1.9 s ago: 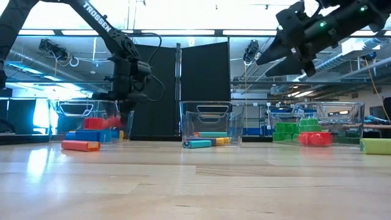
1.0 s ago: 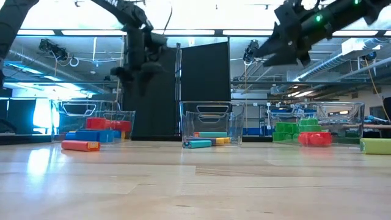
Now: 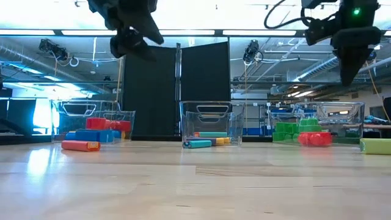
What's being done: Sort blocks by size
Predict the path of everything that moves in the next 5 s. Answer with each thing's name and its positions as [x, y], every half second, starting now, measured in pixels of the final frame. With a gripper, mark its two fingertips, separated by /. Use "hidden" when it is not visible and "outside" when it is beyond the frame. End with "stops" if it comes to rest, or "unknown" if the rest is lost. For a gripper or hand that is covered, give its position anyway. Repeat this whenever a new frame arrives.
yellow-green stick block: [379, 146] [379, 146] [372, 147] [372, 148] [348, 122] [308, 76] [237, 68] [204, 104] [214, 127] [221, 134] [224, 136]
robot's left gripper: [156, 61]/[161, 43] [158, 51]/[162, 29] [158, 51]/[162, 30] [158, 51]/[162, 30] [166, 43]/[170, 19] [153, 55]/[157, 40] [123, 53]/[122, 37] [100, 42]/[93, 27] [91, 43]/[82, 28] [95, 41]/[91, 28] [112, 42]/[112, 30]
robot's right gripper: [347, 87]/[346, 84] [377, 129]/[365, 126] outside/[385, 151] outside/[388, 159] [376, 141]/[370, 140] [320, 80]/[319, 83] [243, 68]/[245, 70] [205, 104]/[210, 105] [210, 130]/[218, 129] [210, 92]/[221, 94] [230, 64]/[238, 68]

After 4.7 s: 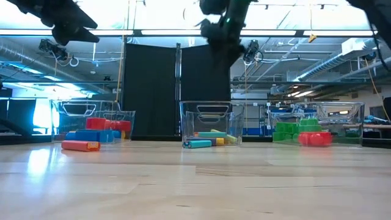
robot's left gripper: [100, 41]/[98, 28] [119, 41]/[120, 28] [60, 46]/[71, 32] outside outside outside outside outside outside outside outside
robot's right gripper: [214, 70]/[223, 73] [256, 60]/[264, 65] [317, 60]/[324, 68] [327, 62]/[330, 71] [318, 56]/[321, 67] [315, 56]/[318, 67] [313, 57]/[316, 67] [311, 56]/[315, 67] [308, 54]/[312, 66] stops

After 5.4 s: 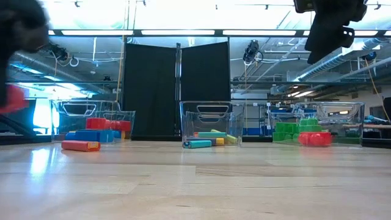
large red block: [9, 99] [119, 64] [192, 43] [230, 50] [257, 42] [258, 37] [258, 33] [258, 31] [258, 30] [261, 26] [281, 49]
robot's left gripper: outside [121, 75]/[132, 63] [196, 49]/[203, 36] [236, 56]/[240, 43] [264, 39]/[267, 25] [265, 33]/[267, 19] [265, 33]/[267, 15] [266, 34]/[268, 13] [266, 36]/[268, 8] [258, 43]/[260, 18] [249, 47]/[248, 21]
robot's right gripper: [307, 51]/[310, 64] [288, 50]/[291, 69] [287, 22]/[287, 45] [264, 28]/[268, 46] [255, 24]/[259, 41] [254, 21]/[257, 36] [254, 19]/[256, 33] [254, 17]/[256, 32] [254, 18]/[256, 33] [259, 13]/[261, 28] [271, 40]/[278, 50]

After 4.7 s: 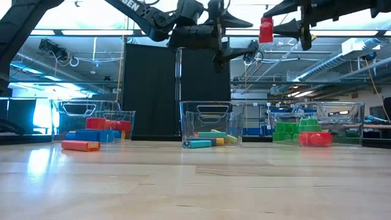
large red block: [266, 29] [291, 62] [326, 95] [334, 114] [332, 127] stops
robot's left gripper: [251, 47]/[252, 22] [248, 49]/[247, 23] [248, 47]/[246, 21] [249, 46]/[247, 19] [213, 49]/[219, 30] [153, 36]/[164, 25] [105, 39]/[120, 26] [55, 42]/[59, 31] [92, 47]/[86, 47] [117, 70]/[111, 71] [110, 112]/[95, 115]
robot's right gripper: [263, 18]/[266, 32] [282, 55]/[292, 61] [312, 94]/[325, 93] [323, 115]/[336, 113] [320, 124]/[335, 123] [310, 99]/[328, 102] [298, 36]/[310, 50] [293, 40]/[300, 54] [288, 46]/[293, 60] [297, 63]/[301, 77] [289, 60]/[297, 75]

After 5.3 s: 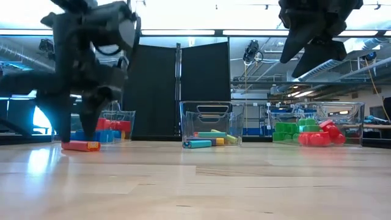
red-orange stick block: [81, 145] [81, 145] [128, 117] [175, 88] [212, 93] [216, 122] [216, 129] [213, 130] [208, 133] [205, 135] [205, 135]
robot's left gripper: [89, 138]/[66, 141] [84, 153]/[65, 155] [96, 142]/[88, 143] [173, 75]/[173, 72] [210, 94]/[212, 92] [215, 124]/[217, 123] [212, 131]/[215, 130] [210, 131]/[215, 130] [209, 119]/[214, 118] [206, 89]/[210, 86] [217, 62]/[223, 57]
robot's right gripper: [282, 63]/[294, 78] [271, 65]/[285, 78] [273, 65]/[285, 78] [276, 63]/[286, 77] [274, 62]/[286, 76] [273, 64]/[288, 77] [270, 65]/[284, 78] [269, 66]/[284, 78] [271, 67]/[285, 79] [302, 61]/[316, 74] [364, 49]/[380, 65]

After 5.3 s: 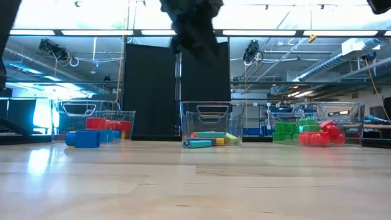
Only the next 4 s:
robot's left gripper: [210, 64]/[217, 55] [150, 36]/[150, 18] [117, 45]/[115, 34] [123, 65]/[123, 57] [128, 62]/[129, 53] stops
robot's right gripper: outside outside outside outside outside outside outside outside outside/[182, 102]

